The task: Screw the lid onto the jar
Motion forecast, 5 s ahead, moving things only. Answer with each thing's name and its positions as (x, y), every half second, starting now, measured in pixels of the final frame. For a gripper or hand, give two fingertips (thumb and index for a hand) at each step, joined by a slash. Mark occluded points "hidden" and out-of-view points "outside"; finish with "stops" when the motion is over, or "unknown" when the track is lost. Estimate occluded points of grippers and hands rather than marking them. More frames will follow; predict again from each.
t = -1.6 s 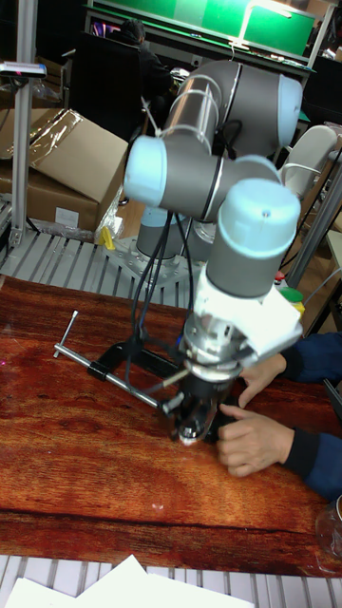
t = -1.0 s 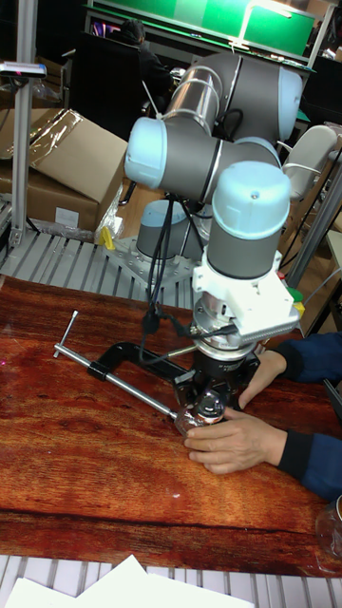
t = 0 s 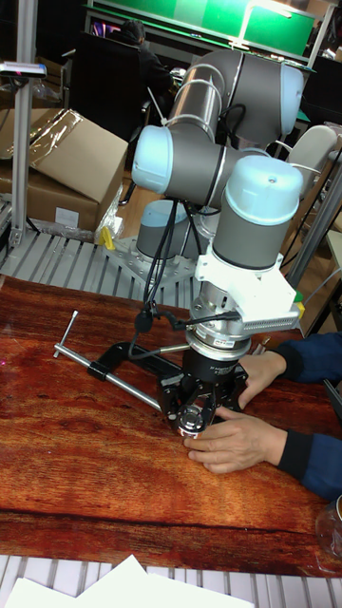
silver metal lid: (191, 422) (196, 413) (201, 404) (205, 397) (205, 396) (204, 399) (204, 403) (203, 403) (202, 403) stops
black two-finger gripper: (176, 426)/(206, 422) (181, 417)/(210, 412) (186, 408)/(215, 402) (190, 400)/(218, 394) (191, 400)/(218, 393) (191, 404)/(217, 395) (190, 408)/(216, 398) (189, 409)/(215, 399) (188, 409)/(214, 398) stops

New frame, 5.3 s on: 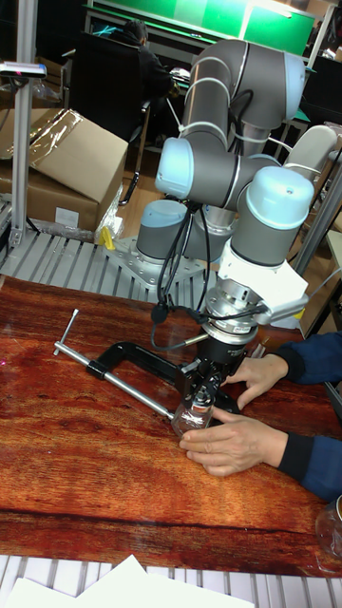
black two-finger gripper: (187, 407)/(212, 396) (187, 408)/(212, 398) (187, 410)/(212, 399) (186, 410)/(212, 400) (186, 412)/(212, 400) (185, 415)/(211, 400) (184, 419)/(211, 401) (186, 414)/(210, 398) (189, 410)/(210, 396) (191, 412)/(207, 395) (194, 413)/(205, 394)

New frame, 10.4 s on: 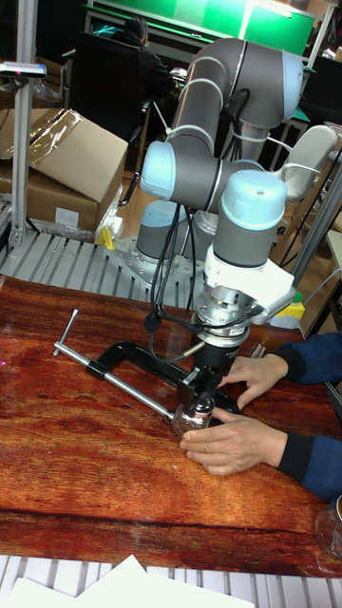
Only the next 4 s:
black two-finger gripper: (188, 413)/(208, 398) (185, 410)/(211, 400) (185, 409)/(213, 401) (184, 409)/(214, 402) (182, 409)/(215, 404) (177, 415)/(223, 410) (186, 410)/(228, 407) (202, 386)/(225, 385) (215, 363)/(221, 363)
hand on the left: (212, 412)/(183, 436) (212, 412)/(183, 436) (212, 412)/(183, 436) (211, 412)/(183, 436) (211, 412)/(183, 436) (211, 412)/(184, 436) (211, 412)/(184, 436) (221, 402)/(205, 425) (231, 391)/(227, 414)

